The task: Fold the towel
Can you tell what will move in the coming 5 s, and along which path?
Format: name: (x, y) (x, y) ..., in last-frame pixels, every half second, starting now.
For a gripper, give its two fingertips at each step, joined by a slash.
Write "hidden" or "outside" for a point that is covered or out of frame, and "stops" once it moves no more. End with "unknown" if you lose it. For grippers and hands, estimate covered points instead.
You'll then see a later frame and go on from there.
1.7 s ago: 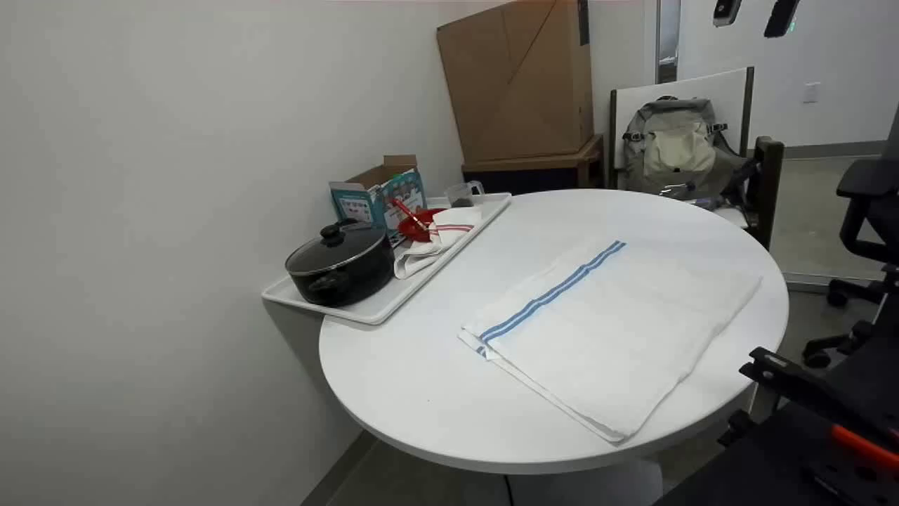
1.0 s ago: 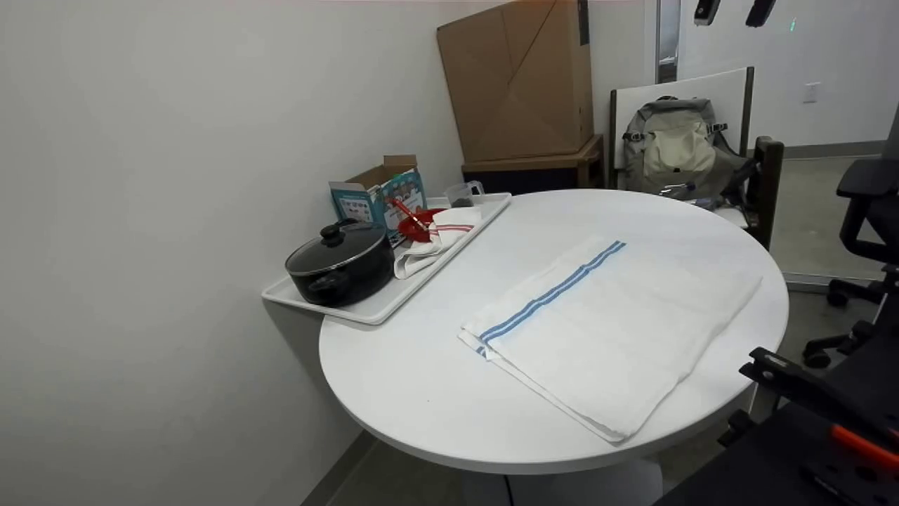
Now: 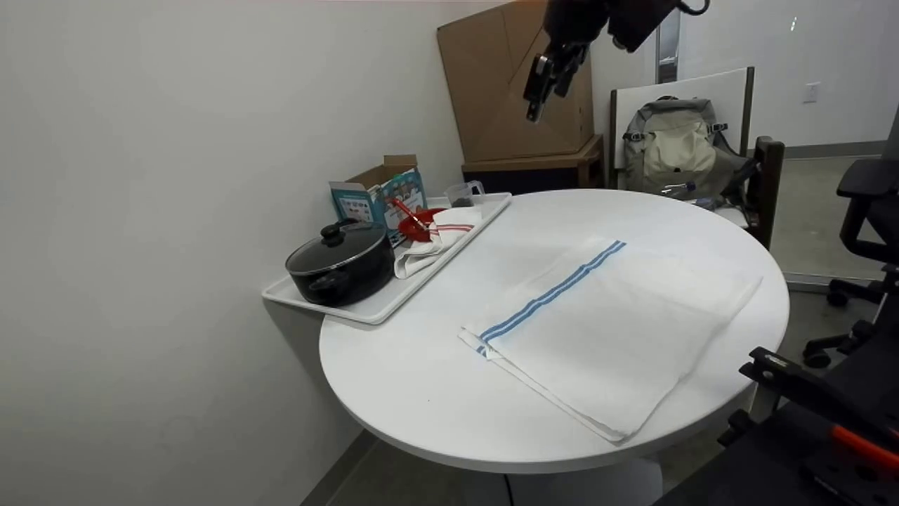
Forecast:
gripper: (558, 93)/(533, 118) (554, 129)/(543, 157) (588, 166)/(583, 191) (588, 190)/(584, 215) (586, 212)/(582, 236) (596, 219)/(591, 241) (594, 237)/(592, 248) (588, 242)/(587, 244) (580, 238)/(579, 241) (578, 230)/(578, 232) (582, 225)/(581, 228)

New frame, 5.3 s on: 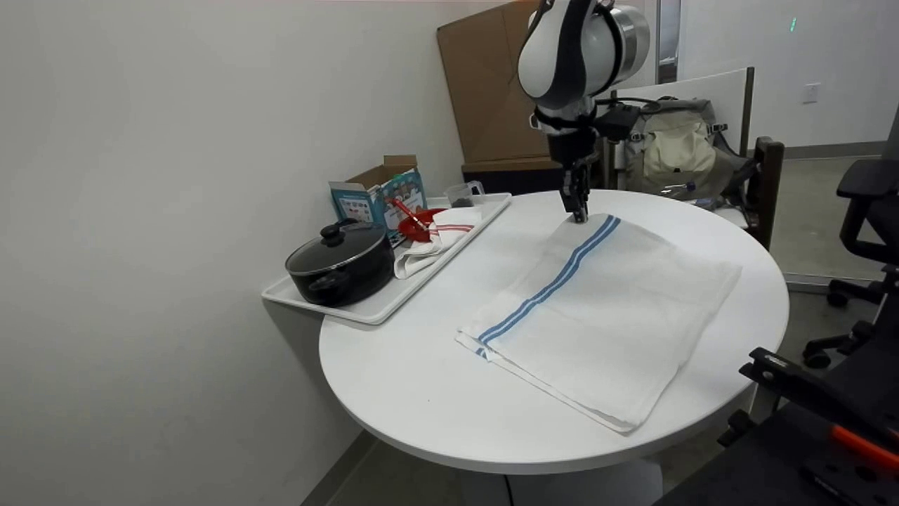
white towel with blue stripes: (603, 316) (603, 315) (603, 319) (601, 319) (585, 321) (565, 326) (565, 326) (565, 326) (553, 318) (540, 310) (530, 313)
gripper: (583, 221)/(581, 224) (579, 222)/(575, 224) (591, 230)/(587, 232) (577, 231)/(572, 233) (535, 218)/(529, 220) (532, 221)/(526, 222) (536, 224)/(531, 225) (540, 221)/(534, 222) (534, 195)/(528, 197) (515, 194)/(510, 196) (499, 205)/(493, 206)

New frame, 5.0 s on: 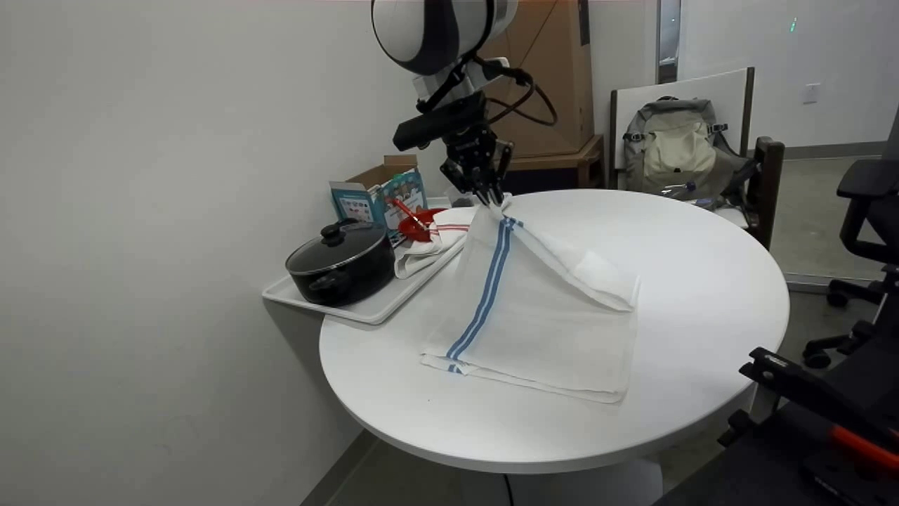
gripper: (499, 205)/(493, 206) (518, 207)/(489, 212) (534, 182)/(482, 190) (597, 201)/(536, 223) (619, 214)/(572, 248) (626, 243)/(605, 292) (640, 278)/(655, 338) (642, 299)/(688, 358) (634, 318)/(686, 377) (644, 349)/(692, 411) (633, 366)/(676, 427)

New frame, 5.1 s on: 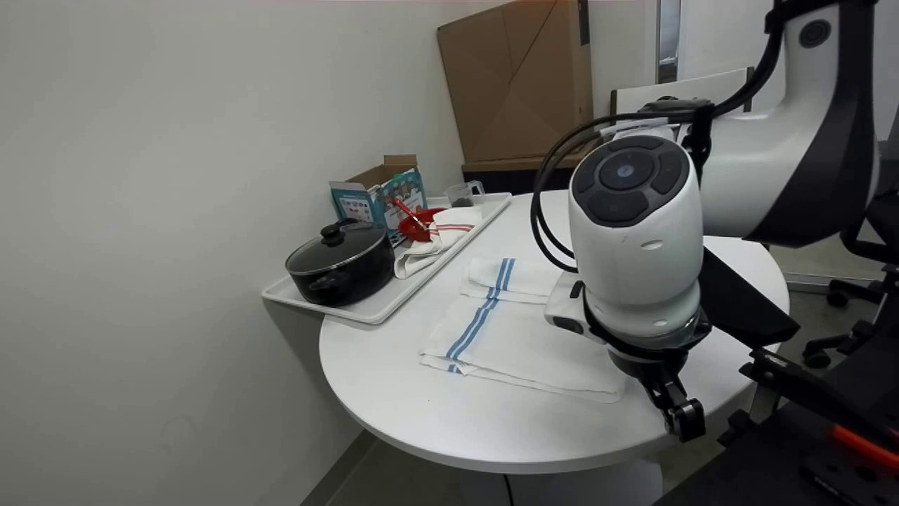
white towel with blue stripes: (535, 329) (535, 329) (535, 329) (535, 329) (530, 320) (529, 303) (549, 288) (578, 289) stops
gripper: (629, 366)/(672, 427) (606, 358)/(642, 416) (599, 368)/(619, 402) (607, 384)/(608, 386) (576, 324)/(576, 326) (548, 247)/(548, 248) (604, 235)/(603, 235) (667, 266)/(661, 269) (647, 257)/(615, 274) (599, 178)/(552, 195) (589, 142)/(541, 156)

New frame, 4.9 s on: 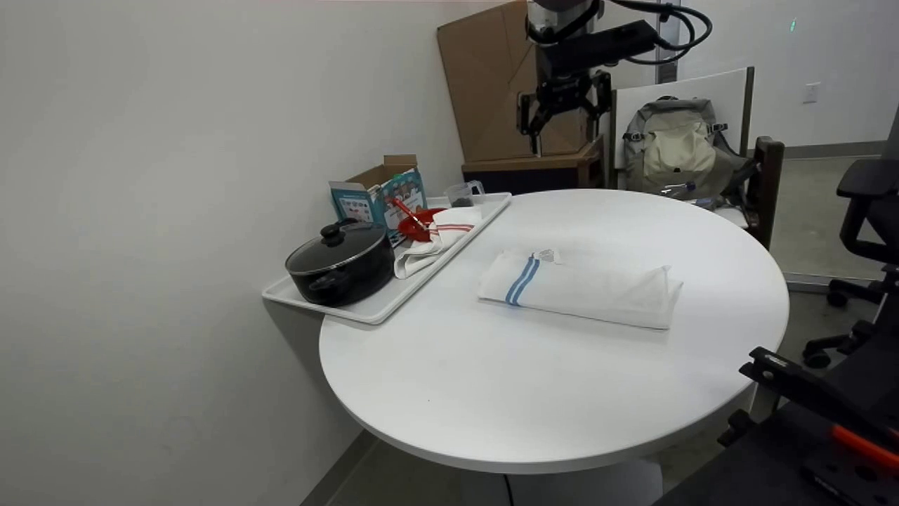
gripper: (587, 141)/(539, 155) (617, 159)/(568, 175) (661, 199)/(611, 218) (694, 235)/(641, 253) (673, 226)/(625, 243) (658, 190)/(612, 204) (712, 212)/(657, 224) (695, 262)/(639, 273) (706, 288)/(648, 298) (697, 302)/(649, 310) (671, 307)/(655, 310)

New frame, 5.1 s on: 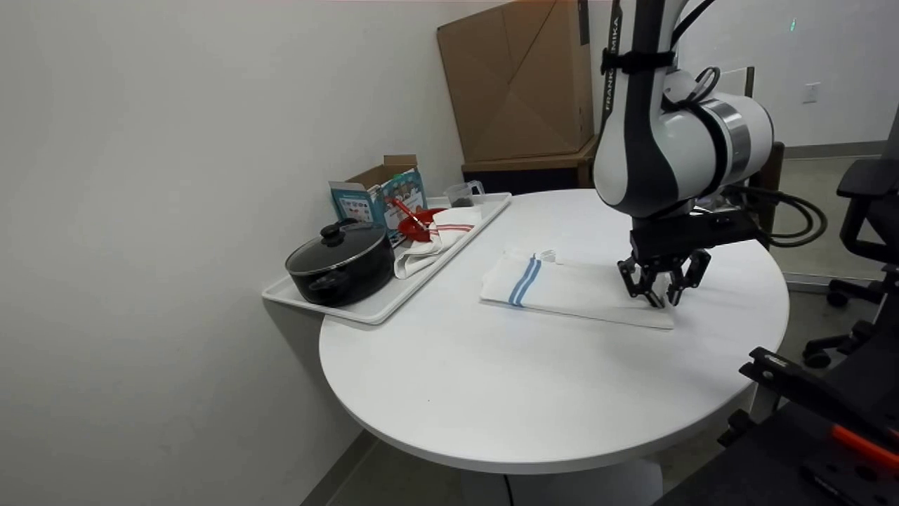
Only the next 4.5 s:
white towel with blue stripes: (579, 288) (601, 295) (607, 290) (569, 258) (556, 249) (559, 265) (560, 273) (559, 275) (555, 279) (552, 282)
gripper: (669, 307)/(656, 309) (693, 308)/(686, 309) (683, 267)/(676, 267) (585, 199)/(578, 198) (570, 190)/(564, 189) (574, 216)/(568, 216) (565, 226)/(559, 226) (553, 233)/(547, 234) (538, 245)/(532, 246) (547, 253)/(521, 258)

